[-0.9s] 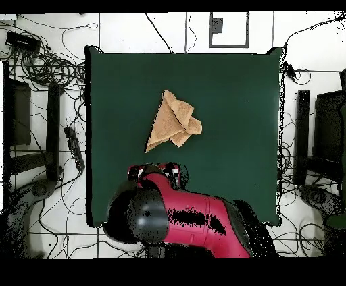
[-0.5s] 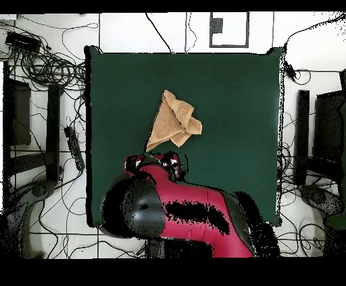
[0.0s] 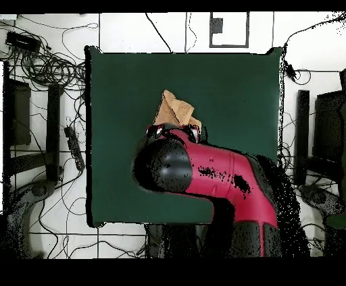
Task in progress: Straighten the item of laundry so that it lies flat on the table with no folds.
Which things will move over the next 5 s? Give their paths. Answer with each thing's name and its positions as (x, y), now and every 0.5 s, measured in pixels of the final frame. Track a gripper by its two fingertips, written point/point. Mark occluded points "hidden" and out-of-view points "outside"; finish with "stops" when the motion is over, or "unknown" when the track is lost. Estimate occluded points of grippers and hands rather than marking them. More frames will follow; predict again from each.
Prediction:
gripper: (172, 125)/(186, 126) (176, 119)/(188, 119) (172, 118)/(184, 119) (165, 119)/(177, 119) (160, 117)/(171, 119) (141, 107)/(152, 112) (126, 99)/(134, 108) (132, 112)/(140, 120) (138, 120)/(146, 128) (153, 121)/(160, 130) (172, 120)/(177, 129)

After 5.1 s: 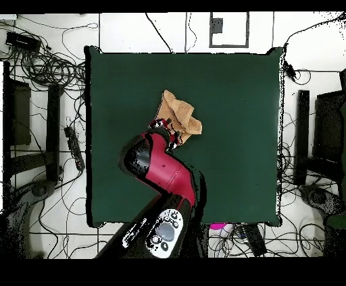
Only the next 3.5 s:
gripper: (173, 120)/(179, 130) (168, 127)/(174, 136) (153, 136)/(158, 145) (151, 140)/(156, 148) (153, 141)/(158, 149) (153, 142)/(158, 149) (157, 147)/(157, 147) (157, 148)/(157, 148)

